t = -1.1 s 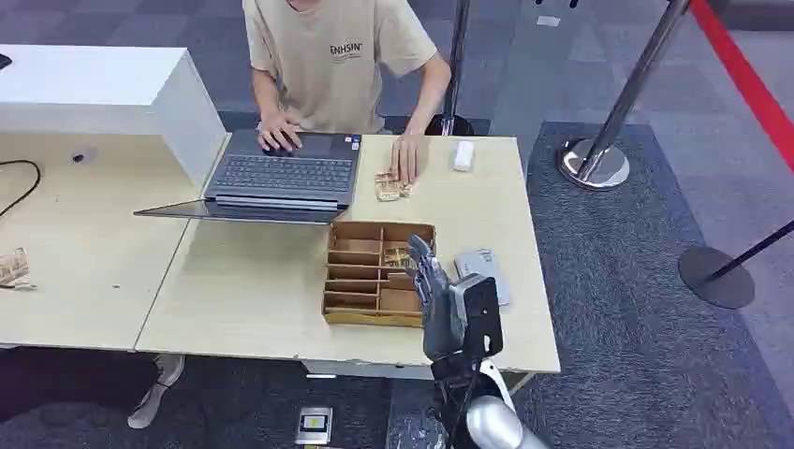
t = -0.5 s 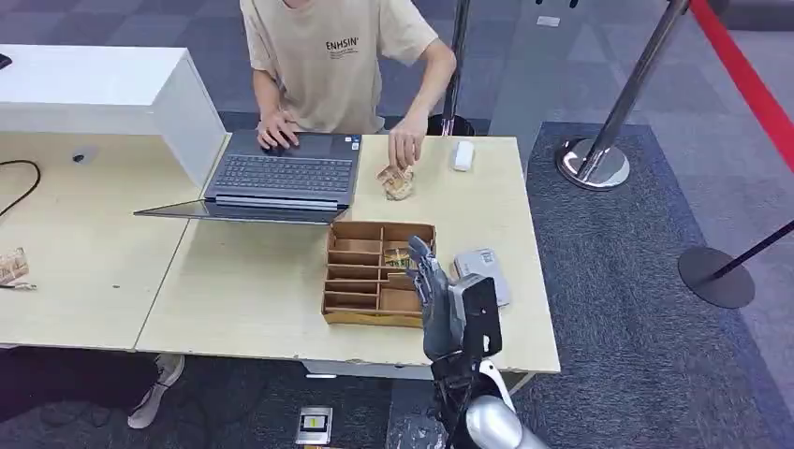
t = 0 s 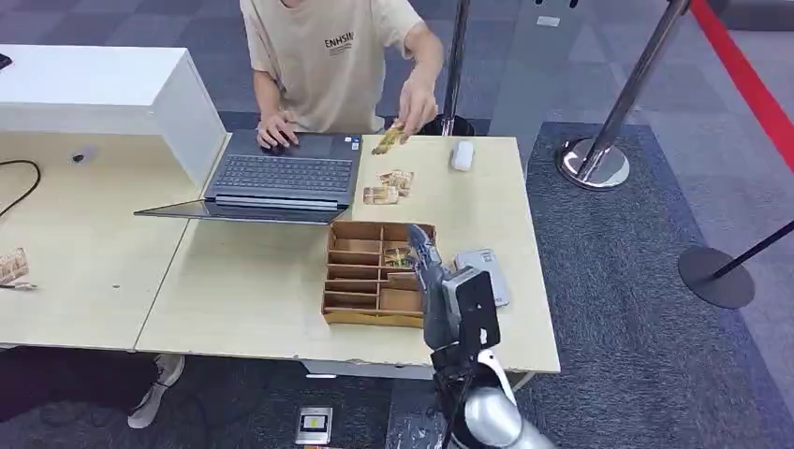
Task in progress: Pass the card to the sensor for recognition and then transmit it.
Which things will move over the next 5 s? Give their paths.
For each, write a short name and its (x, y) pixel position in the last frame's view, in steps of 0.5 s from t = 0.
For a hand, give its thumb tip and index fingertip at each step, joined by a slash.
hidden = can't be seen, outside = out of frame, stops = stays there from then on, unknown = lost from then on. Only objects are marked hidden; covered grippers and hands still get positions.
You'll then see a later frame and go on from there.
tan printed card: (387, 140) (389, 171) (391, 202) (393, 222) (393, 223) (457, 198) (475, 234) (492, 279) (484, 267) (468, 222) (445, 203)
robot hand: (411, 262)/(413, 228) (400, 252)/(398, 205) (390, 242)/(383, 181) (385, 238)/(376, 189) (389, 239)/(383, 221) (423, 224)/(417, 203) (476, 242)/(473, 219) (497, 281)/(498, 260) (490, 270)/(490, 249) (471, 229)/(470, 200) (441, 209)/(442, 171)
human hand on the left: (299, 129)/(296, 144) (298, 128)/(296, 143) (296, 127)/(296, 143) (296, 127)/(295, 143) (296, 127)/(297, 144) (298, 127)/(302, 145) (301, 127)/(306, 143) (293, 130)/(293, 147) (278, 133)/(268, 154) stops
human hand on the right: (398, 125)/(404, 135) (394, 157)/(402, 168) (391, 188)/(400, 201) (392, 204)/(402, 217) (387, 194)/(392, 208) (378, 179)/(385, 197) (386, 174)/(400, 192) (390, 177)/(400, 193) (427, 177)/(431, 198) (469, 177)/(465, 202) (449, 176)/(444, 195)

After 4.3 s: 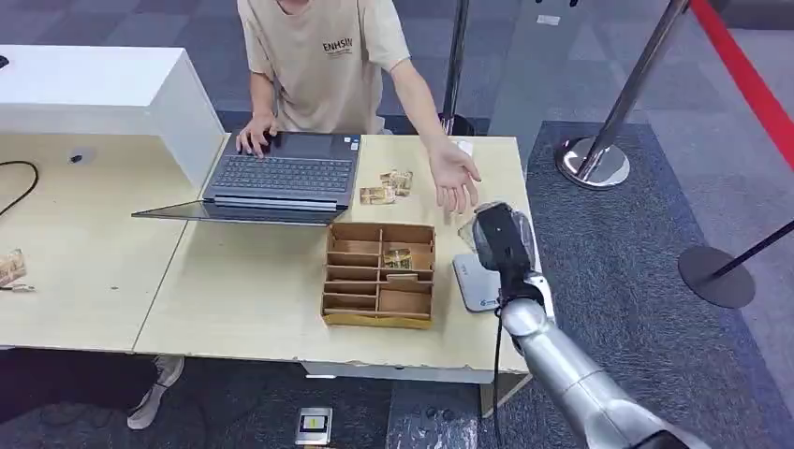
tan printed card: (478, 229) (454, 211) (431, 192) (417, 184) (408, 182) (402, 181) (401, 182) (401, 185) (388, 192) (386, 192) hidden
brown and gold card: (403, 279) (403, 279) (403, 279) (403, 279) hidden hidden (403, 279) (403, 279) (403, 279) (399, 278) (368, 177)
robot hand: (483, 237)/(481, 212) (453, 217)/(453, 183) (423, 197)/(425, 153) (402, 192)/(414, 130) (404, 223)/(406, 186) (401, 252)/(401, 222) (391, 277)/(397, 228) (392, 284)/(393, 249) (397, 285)/(397, 267) (395, 283)/(393, 265) (377, 182)/(376, 161)
human hand on the left: (275, 133)/(263, 155) (277, 132)/(265, 154) (278, 132)/(268, 152) (284, 130)/(277, 148) (293, 131)/(288, 146) (291, 132)/(286, 147) (272, 134)/(262, 154) (298, 129)/(292, 146) stops
human hand on the right: (478, 177)/(474, 205) (457, 176)/(452, 198) (437, 175)/(431, 191) (421, 177)/(418, 188) (416, 177)/(416, 187) (413, 178)/(415, 186) (412, 179)/(414, 187) (410, 179)/(414, 188) (401, 182)/(403, 192) (375, 175)/(391, 190) (385, 172)/(392, 187)

